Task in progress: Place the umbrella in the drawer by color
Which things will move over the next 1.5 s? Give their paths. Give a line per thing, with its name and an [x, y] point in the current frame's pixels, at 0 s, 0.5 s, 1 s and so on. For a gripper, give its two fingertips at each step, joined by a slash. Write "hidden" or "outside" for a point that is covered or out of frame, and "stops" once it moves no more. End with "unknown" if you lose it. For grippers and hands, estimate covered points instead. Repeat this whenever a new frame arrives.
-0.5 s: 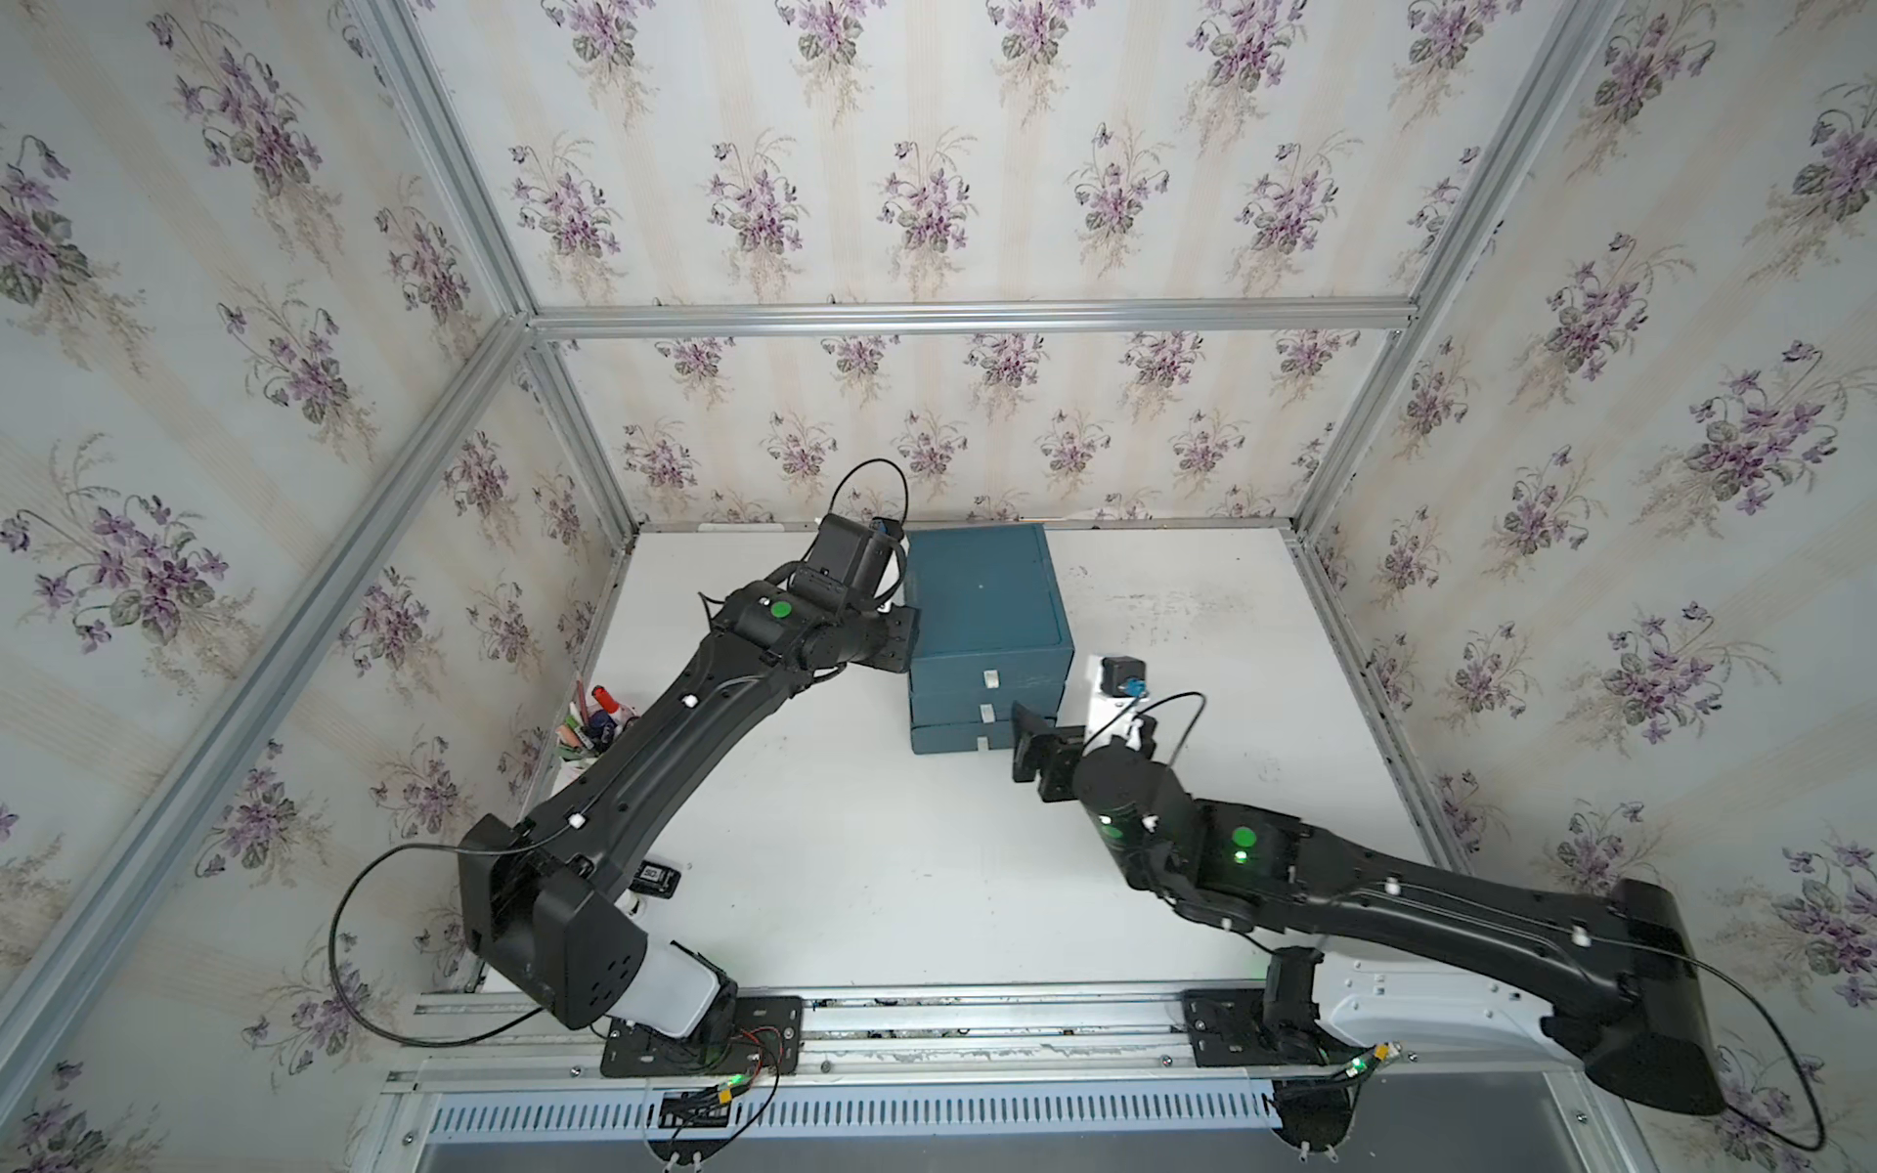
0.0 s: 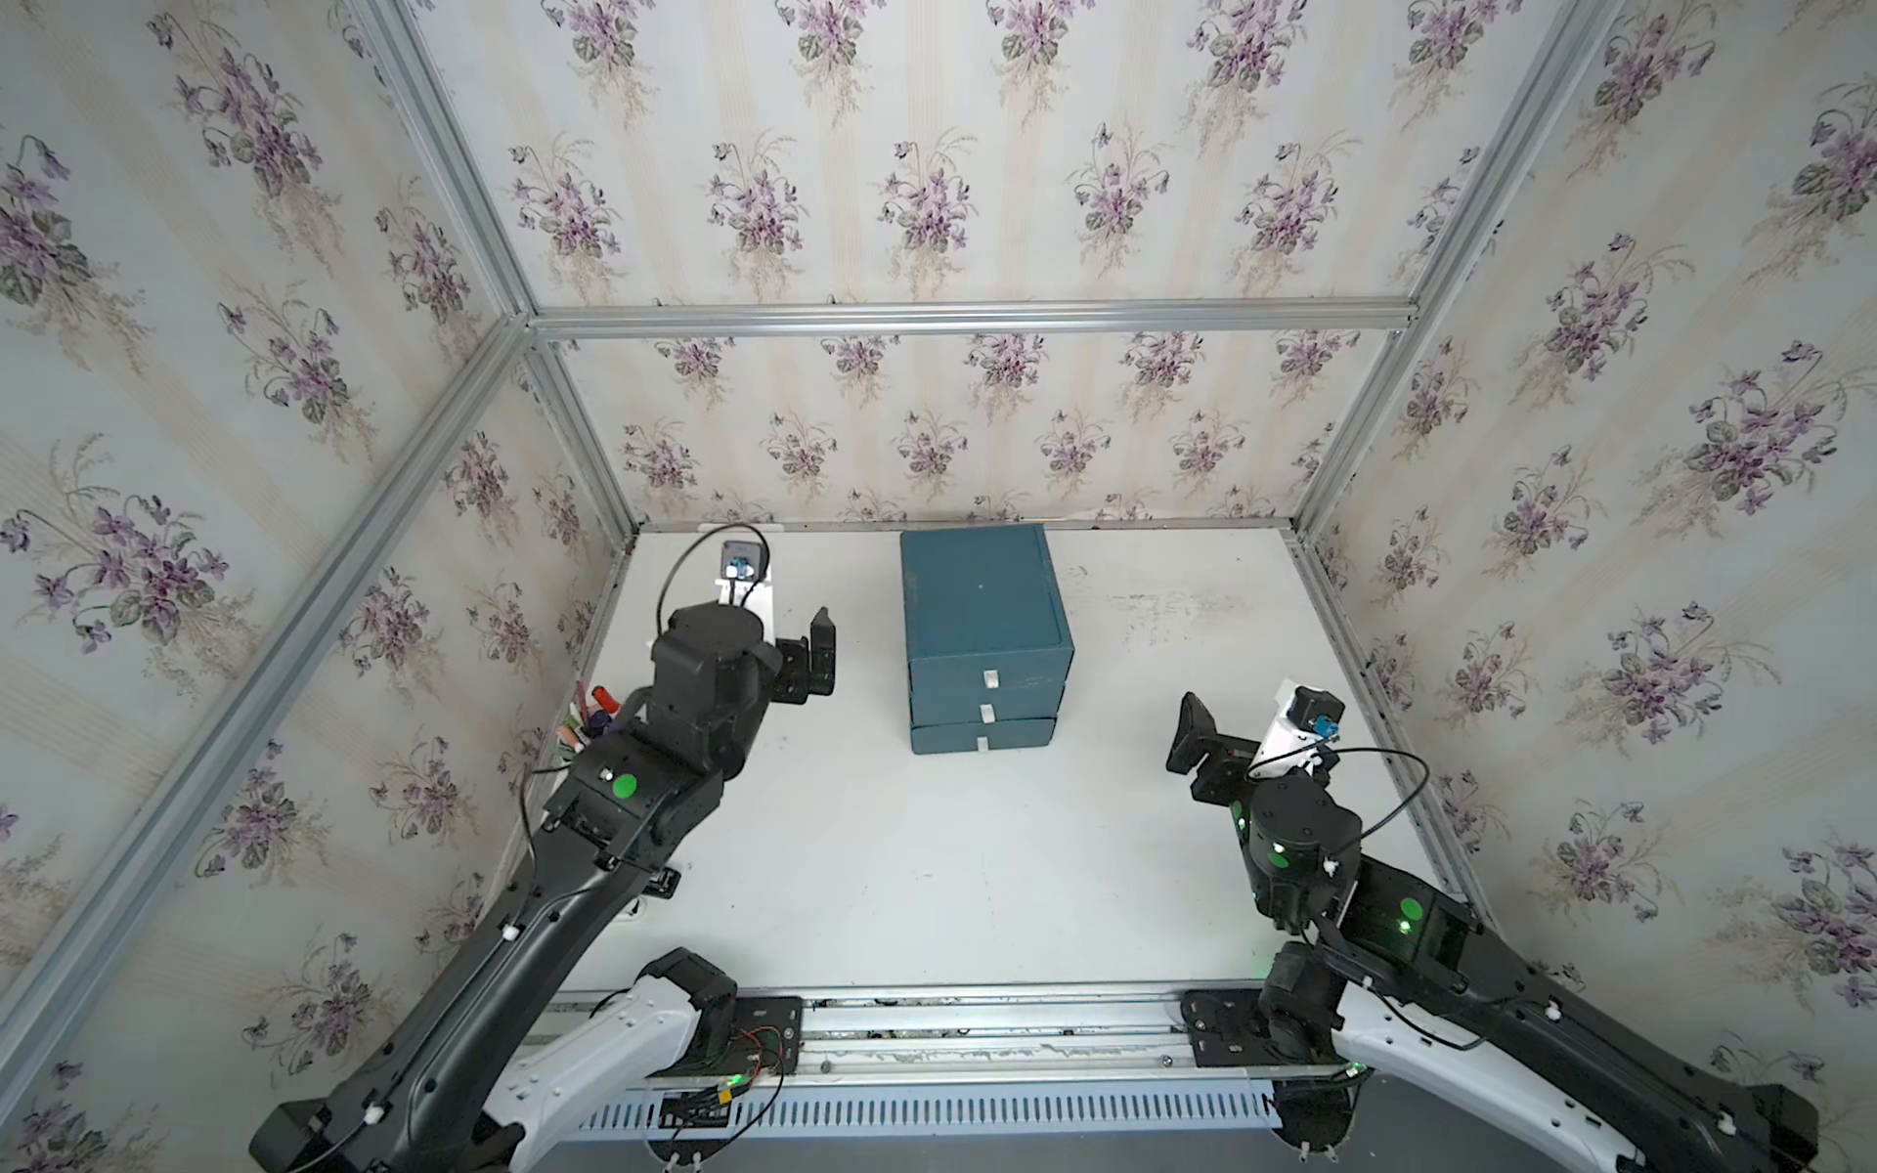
robot's left gripper: [732, 602]/[825, 612] [644, 695]/[722, 677] [678, 698]/[750, 688] [707, 681]/[778, 682]
robot's right gripper: [1186, 697]/[1273, 715] [1279, 717]/[1349, 767] [1231, 680]/[1304, 708] [1206, 664]/[1279, 677]

